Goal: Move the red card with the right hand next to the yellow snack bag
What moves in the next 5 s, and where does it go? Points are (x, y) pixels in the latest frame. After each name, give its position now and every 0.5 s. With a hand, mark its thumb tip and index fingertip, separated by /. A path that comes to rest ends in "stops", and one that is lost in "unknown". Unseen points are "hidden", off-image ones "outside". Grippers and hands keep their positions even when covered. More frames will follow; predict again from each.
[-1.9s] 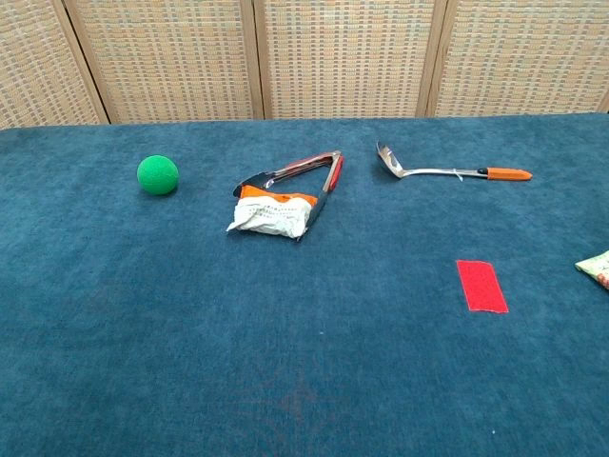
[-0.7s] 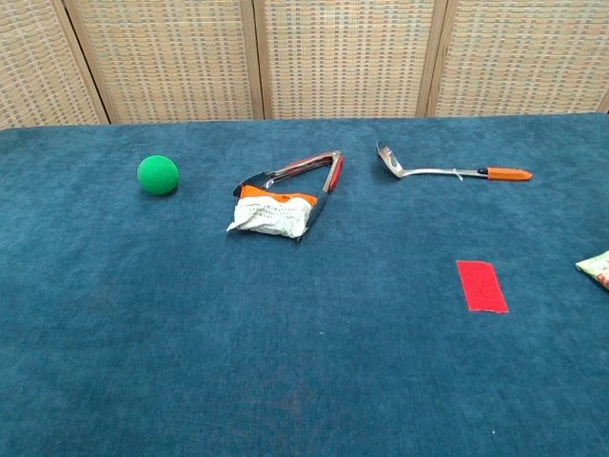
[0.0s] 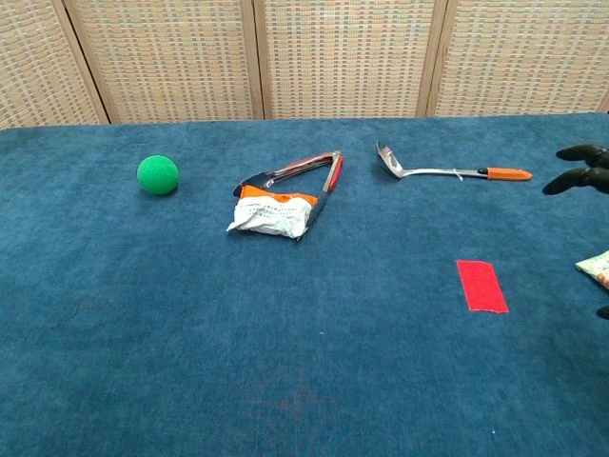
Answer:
right robot hand: (599, 312)/(545, 190) (547, 331)/(505, 234) (519, 317)/(487, 235) (500, 318)/(473, 239) (496, 314)/(473, 239) (491, 312)/(472, 243) (484, 292)/(463, 223) (487, 266)/(469, 195) (500, 283)/(491, 233) (508, 297)/(504, 261) (507, 308)/(503, 272)

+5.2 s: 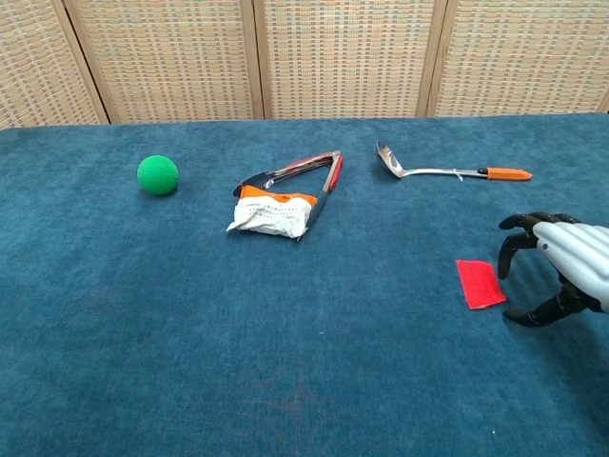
right robot hand: (506, 313)/(502, 276) (493, 306)/(493, 278) (483, 305)/(486, 276) (481, 305)/(489, 283) (484, 302)/(493, 284) (487, 299)/(497, 286) (486, 298)/(498, 287) (484, 295)/(495, 285) (481, 293)/(490, 286) (481, 288)/(490, 284) (478, 278)/(485, 273)

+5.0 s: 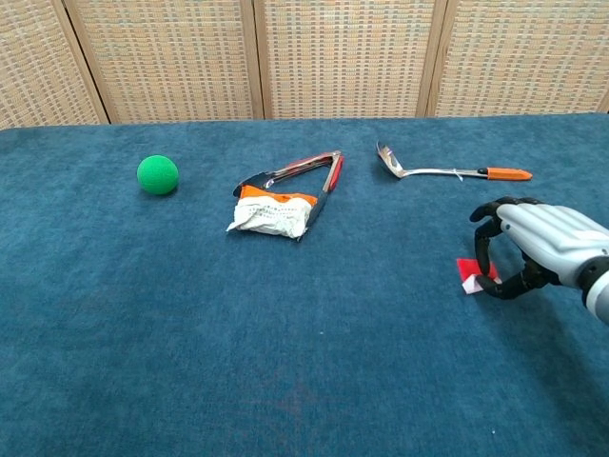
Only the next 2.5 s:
red card: (478, 274) (467, 264) (478, 220) (533, 210) (574, 317) (574, 317)
right robot hand: (478, 278)/(485, 273) (461, 253)/(467, 248) (470, 203)/(475, 195) (518, 171)/(516, 151) outside outside

